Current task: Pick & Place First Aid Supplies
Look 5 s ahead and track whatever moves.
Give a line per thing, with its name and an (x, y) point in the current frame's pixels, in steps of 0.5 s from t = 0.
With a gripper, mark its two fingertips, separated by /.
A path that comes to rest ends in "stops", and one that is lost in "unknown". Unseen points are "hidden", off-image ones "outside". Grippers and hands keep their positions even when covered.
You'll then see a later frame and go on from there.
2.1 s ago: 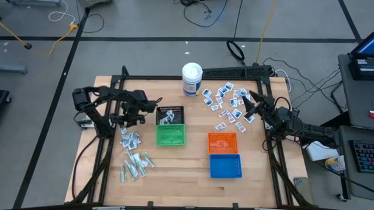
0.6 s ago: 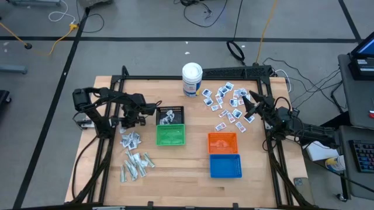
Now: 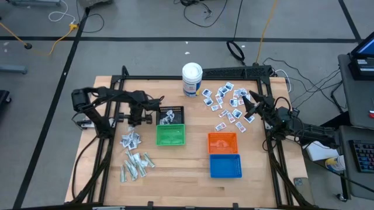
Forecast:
small silver foil packet: (131, 128) (136, 120) hidden (157, 114) (165, 116) stops
robot's left gripper: (133, 127)/(133, 127) (137, 120)/(137, 120) (144, 114)/(144, 114) (153, 113)/(153, 113) (164, 115)/(164, 115) (167, 115)/(167, 116) (167, 112)/(168, 116) (163, 107)/(166, 112) (157, 107)/(162, 110) (146, 119)/(152, 121) (136, 128)/(142, 129)

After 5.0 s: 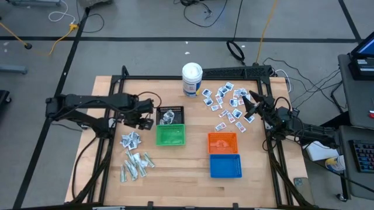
small silver foil packet: (133, 136) (133, 136) (133, 136) (133, 138) (133, 139) (133, 137) (135, 132) (145, 123) (158, 118) (167, 116) (168, 117)
robot's left gripper: (136, 128)/(142, 129) (129, 132)/(135, 134) (128, 137)/(136, 139) (133, 138)/(136, 139) (135, 140)/(135, 140) (135, 137)/(135, 137) (127, 132)/(127, 132) (143, 119)/(143, 119) (161, 111)/(161, 111) (165, 114)/(165, 114) (166, 111)/(167, 114)

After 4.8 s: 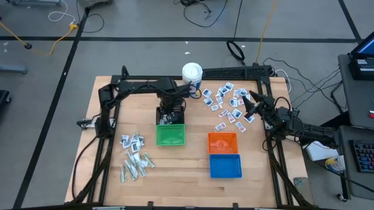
robot's left gripper: (167, 113)/(167, 114) (164, 110)/(167, 115) (160, 105)/(166, 109) (150, 113)/(158, 115) (142, 128)/(149, 129) (141, 136)/(149, 137) (138, 140)/(146, 141) (138, 140)/(146, 142) (138, 140)/(147, 141) (143, 139)/(151, 139) (143, 140)/(147, 140)

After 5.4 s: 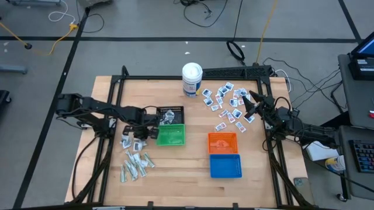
small silver foil packet: (136, 139) (135, 136) (134, 131) (146, 119) (160, 114) (165, 116) stops
robot's left gripper: (145, 140)/(145, 140) (141, 133)/(141, 133) (135, 131)/(135, 131) (150, 118)/(150, 118) (164, 113)/(164, 113) (169, 114)/(170, 114) (166, 109)/(170, 115) (155, 113)/(163, 119) (144, 124)/(155, 131) (140, 130)/(150, 137) (141, 131)/(147, 136)

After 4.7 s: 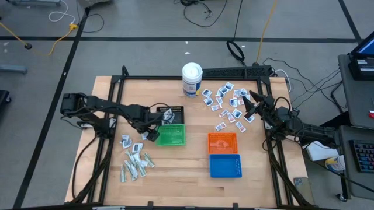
small silver foil packet: (145, 135) (143, 135) (149, 129) (155, 124) (162, 118) (169, 118) (172, 119) (174, 119) stops
robot's left gripper: (142, 131)/(150, 137) (142, 132)/(145, 135) (141, 132)/(141, 133) (141, 124)/(141, 124) (159, 114)/(160, 114) (167, 114)/(167, 114) (168, 113)/(169, 115) (163, 109)/(169, 117) (156, 115)/(162, 123) (138, 129)/(144, 138) (131, 137)/(136, 146)

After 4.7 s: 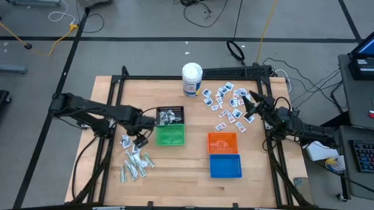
small silver foil packet: (137, 148) (137, 148) (137, 148) (136, 149) (134, 145) (146, 132) (158, 121) (167, 119) stops
robot's left gripper: (133, 133)/(139, 142) (131, 139)/(137, 148) (138, 141)/(142, 151) (139, 147)/(140, 148) (136, 142)/(136, 142) (135, 132)/(135, 132) (159, 117)/(159, 117) (167, 113)/(167, 113) (167, 110)/(170, 115) (161, 108)/(169, 116) (148, 121)/(155, 129)

